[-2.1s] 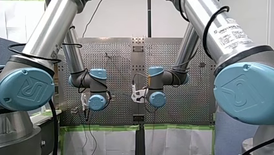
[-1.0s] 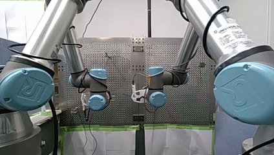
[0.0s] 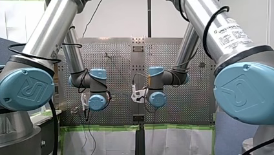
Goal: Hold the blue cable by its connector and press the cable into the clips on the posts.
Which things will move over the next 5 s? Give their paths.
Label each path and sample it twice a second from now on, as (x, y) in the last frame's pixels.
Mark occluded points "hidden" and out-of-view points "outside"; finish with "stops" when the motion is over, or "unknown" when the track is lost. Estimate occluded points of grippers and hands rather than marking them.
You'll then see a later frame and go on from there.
blue cable: (98, 116) (98, 116) (98, 116) (98, 116) (98, 116) (98, 116) (98, 116) (98, 116) (98, 117) (97, 119) (97, 122)
robot's left gripper: (108, 94) (108, 94) (108, 94) (108, 94) (108, 94) (108, 94) (108, 94) (108, 94) (108, 94) (109, 97) (106, 107)
robot's right gripper: (146, 92) (146, 92) (146, 92) (146, 92) (146, 92) (146, 92) (146, 92) (146, 92) (141, 101) stops

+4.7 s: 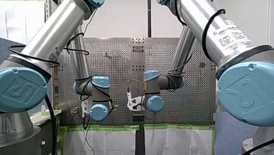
blue cable: (97, 120) (97, 122) (97, 118) (97, 113) (95, 109) (94, 106) (94, 103) (94, 101) (95, 99) stops
robot's left gripper: (109, 102) (106, 107) (106, 101) (104, 93) (101, 83) (97, 73) (97, 72) (97, 66) (102, 61) (102, 58) (102, 56)
robot's right gripper: (141, 101) (142, 101) (142, 93) (139, 86) (138, 82) (135, 76) (132, 66) (134, 65) (135, 61) (134, 58) (132, 57)

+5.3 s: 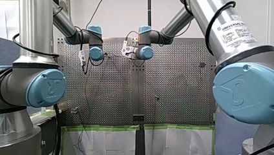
robot's left gripper: (101, 54) (101, 55) (100, 57) (100, 56) (99, 53) (101, 55) (101, 55) (100, 56) (96, 58) (100, 59) (99, 60)

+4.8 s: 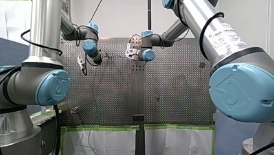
robot's left gripper: (100, 61) (100, 54) (104, 52) (105, 52) (106, 51) (111, 50) (115, 48) (115, 52) (115, 56) (115, 50) (115, 49)

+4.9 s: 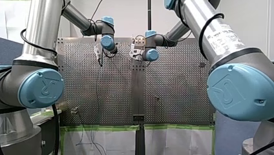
blue cable: (99, 94) (100, 93) (101, 93) (100, 92) (101, 91) (102, 89) (103, 88) (104, 88) (104, 89) stops
robot's left gripper: (115, 49) (114, 48) (115, 47) (119, 54) (127, 65) (135, 70) (137, 76) (140, 84) (142, 83) (143, 91) (145, 96)
robot's right gripper: (138, 57) (138, 57) (138, 57) (140, 62) (147, 67) (152, 73) (159, 76) (162, 80) (164, 88) stops

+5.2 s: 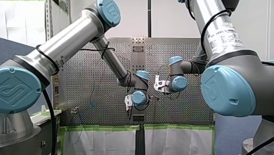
robot's left gripper: (147, 99) (151, 101) (155, 100) (155, 100) (156, 96) (154, 104) (154, 104) (154, 100) (152, 100) stops
robot's right gripper: (165, 90) (169, 96) (172, 98) (172, 97) (173, 97) (174, 96) (174, 96) (174, 96) (174, 99) (174, 97) (175, 95)

